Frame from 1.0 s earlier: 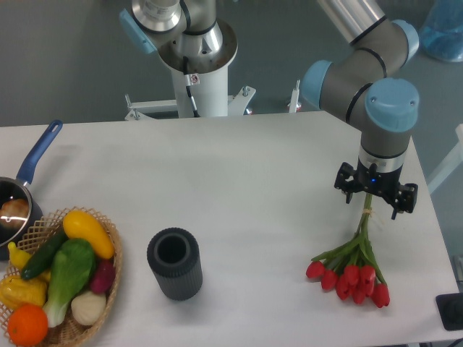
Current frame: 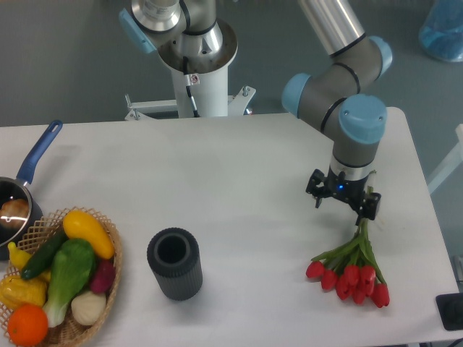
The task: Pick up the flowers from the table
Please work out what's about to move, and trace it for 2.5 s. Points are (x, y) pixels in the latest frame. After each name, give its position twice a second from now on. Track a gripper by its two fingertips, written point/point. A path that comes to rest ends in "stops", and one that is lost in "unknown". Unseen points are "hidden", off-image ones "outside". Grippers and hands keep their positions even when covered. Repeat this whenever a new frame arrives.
bunch of red tulips: (354, 265) (354, 265) (354, 265) (355, 265) (362, 265) (383, 260)
gripper: (354, 219)/(318, 203) (366, 221)/(328, 207) (395, 230)/(355, 218) (381, 252)/(342, 239) (359, 252)/(354, 250) (381, 238)/(381, 238)

